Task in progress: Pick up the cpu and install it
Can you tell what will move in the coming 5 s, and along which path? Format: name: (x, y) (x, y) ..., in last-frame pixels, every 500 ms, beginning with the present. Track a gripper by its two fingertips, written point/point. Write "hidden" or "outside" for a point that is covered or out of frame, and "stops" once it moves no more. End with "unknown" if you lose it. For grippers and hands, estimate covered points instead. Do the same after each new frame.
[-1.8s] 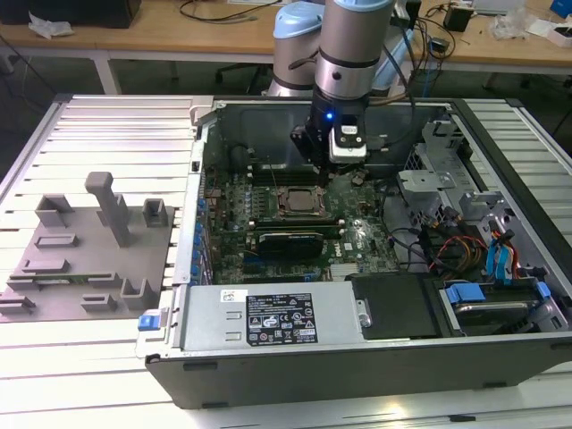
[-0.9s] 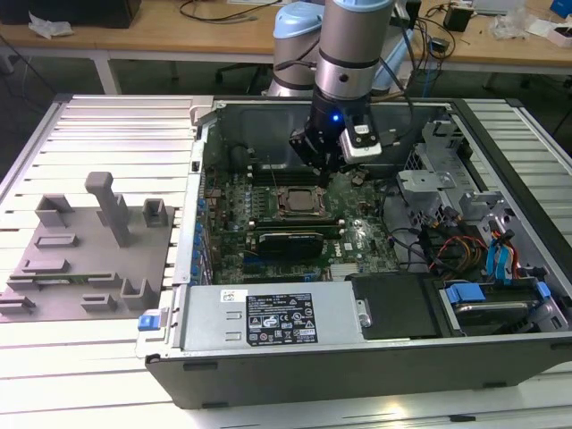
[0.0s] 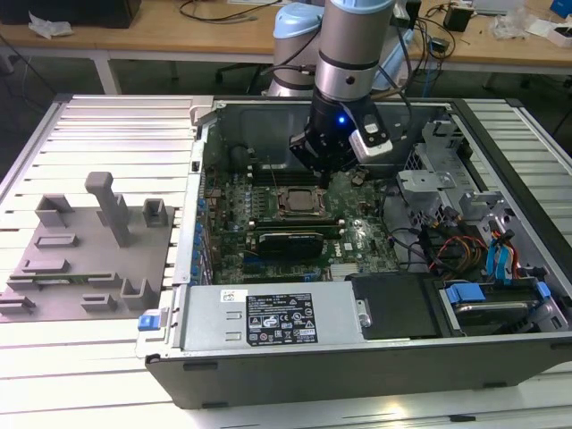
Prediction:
gripper: (323, 186)/(322, 186) (323, 187)/(322, 187) (322, 189)/(321, 189) (311, 192)/(311, 192) (306, 197)/(305, 197) (299, 199)/(299, 199) (297, 200)/(297, 200) (289, 201)/(289, 201) (286, 203)/(285, 203) stops

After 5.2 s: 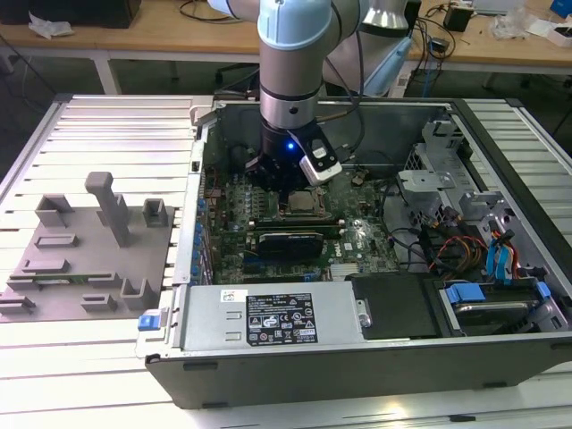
gripper: (283, 204)/(283, 204) (283, 204)/(283, 204) (283, 204)/(283, 204) (283, 204)/(283, 204) (283, 202)/(283, 202) (284, 199)/(283, 199) (284, 195)/(284, 195) (284, 194)/(284, 194) (294, 194)/(293, 194) (304, 194)/(304, 194) (305, 194)/(305, 194)

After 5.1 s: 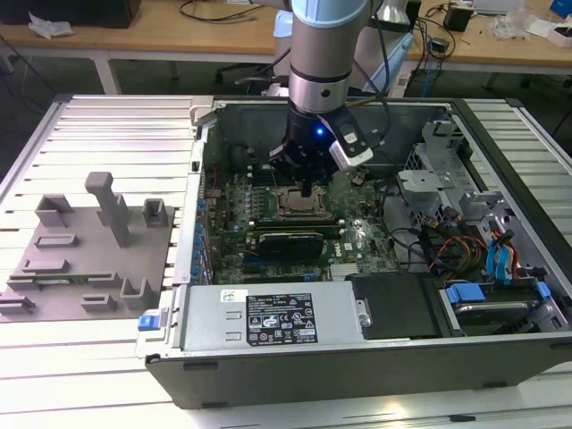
gripper: (305, 195)/(305, 195) (304, 195)/(303, 195) (304, 195)/(303, 195) (304, 195)/(303, 195) (304, 194)/(303, 194) (305, 188)/(304, 188) (305, 182)/(305, 182) (306, 179)/(305, 179) (305, 179)/(305, 179) (301, 179)/(300, 179) (294, 179)/(294, 179)

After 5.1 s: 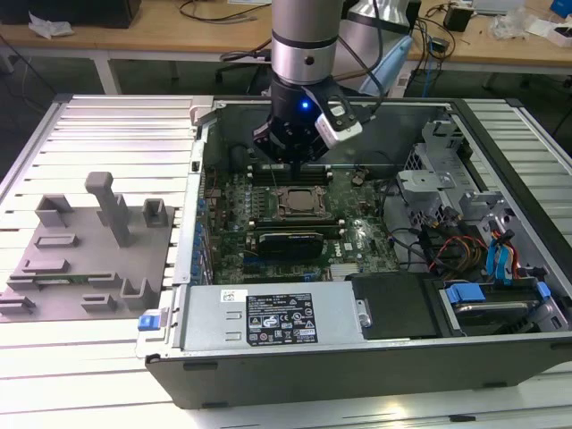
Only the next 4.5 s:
gripper: (293, 179)/(292, 179) (285, 179)/(284, 179) (277, 179)/(276, 179) (268, 180)/(267, 180) (262, 177)/(261, 177) (262, 172)/(261, 172) (261, 168)/(261, 168) stops

